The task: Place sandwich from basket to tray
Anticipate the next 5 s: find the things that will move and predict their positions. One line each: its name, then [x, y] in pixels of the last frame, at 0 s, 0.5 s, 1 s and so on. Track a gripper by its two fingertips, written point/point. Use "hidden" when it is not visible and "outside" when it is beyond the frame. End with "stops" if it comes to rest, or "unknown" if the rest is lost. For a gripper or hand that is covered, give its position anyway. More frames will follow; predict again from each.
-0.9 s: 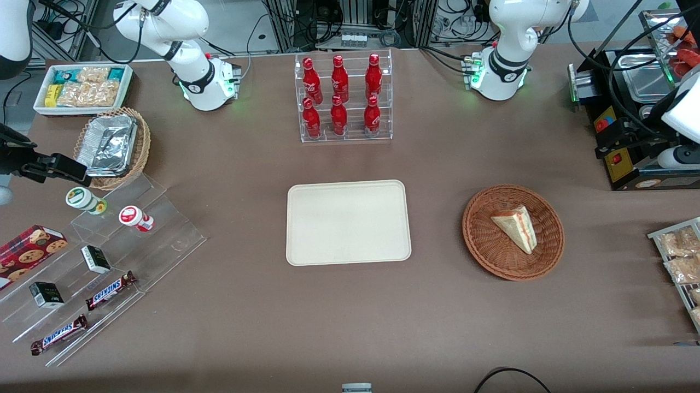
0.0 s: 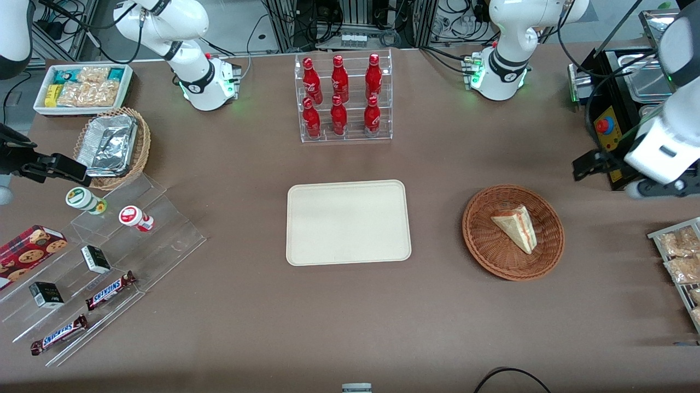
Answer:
triangular sandwich: [517, 227] [517, 227] [517, 227] [517, 227] [517, 227] [518, 228] [519, 229] [492, 227] [431, 224] [394, 222] [375, 221]
gripper: [577, 177]/[620, 174] [549, 206]/[584, 195] [529, 219]/[555, 203] [514, 221]/[539, 206] [508, 227]/[532, 212] [508, 226]/[523, 217] [516, 224]/[522, 220] [502, 218]/[507, 216] [422, 206]/[428, 206] [376, 211]/[381, 211] [351, 210]/[356, 211]

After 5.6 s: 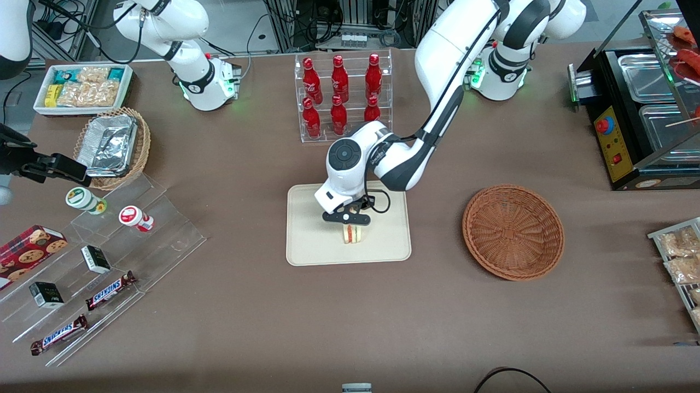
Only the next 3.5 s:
gripper: [350, 210]/[356, 210] [337, 211]/[363, 212] [359, 214]/[393, 212] [428, 214]/[467, 209] [499, 205]/[542, 202] [561, 185]/[606, 184] [615, 163]/[662, 164] [609, 158]/[656, 159]

